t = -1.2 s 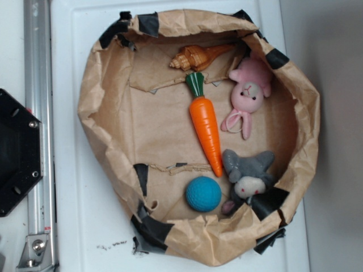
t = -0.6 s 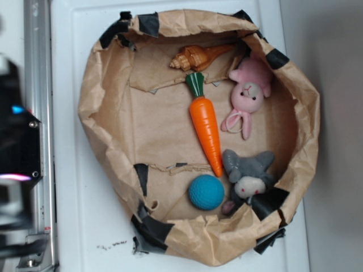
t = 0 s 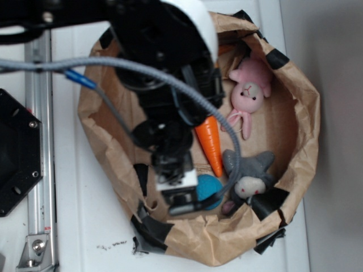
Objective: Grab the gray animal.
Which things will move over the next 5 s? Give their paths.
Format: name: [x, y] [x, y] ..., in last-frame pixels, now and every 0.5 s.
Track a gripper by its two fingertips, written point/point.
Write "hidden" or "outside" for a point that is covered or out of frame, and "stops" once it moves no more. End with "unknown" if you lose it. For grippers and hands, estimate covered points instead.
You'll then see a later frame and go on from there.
gray plush bunny: [247, 178] [248, 178] [251, 180] [249, 182] [242, 178] [234, 173] [229, 170] hidden hidden hidden [248, 162]
blue ball: [206, 192] [206, 192] [206, 192] [205, 190] [199, 187] [193, 183] [189, 180] hidden hidden [208, 190] [215, 200]
robot's right gripper: [180, 125]/[187, 189] [239, 139]/[241, 194] [252, 179]/[252, 225] [249, 178]/[246, 215] [226, 135]/[224, 157] [210, 96]/[209, 133] [231, 129]/[209, 182] [213, 165]/[187, 211] [223, 163]/[213, 193] [232, 139]/[222, 175] [250, 123]/[234, 183]

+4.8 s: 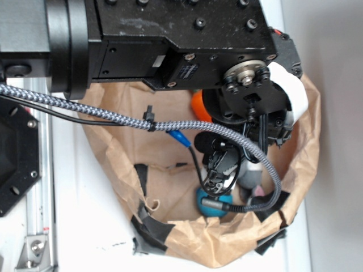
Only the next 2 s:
gray plush bunny: [248, 162] [248, 162] hidden [233, 116] [185, 79]
blue ball: [214, 199] [217, 200] [223, 201] [207, 190] [218, 205]
robot's right gripper: [242, 125]/[226, 181] [250, 132]/[237, 186] [256, 153]/[248, 192] [238, 121]/[233, 160] [173, 56]/[180, 102]

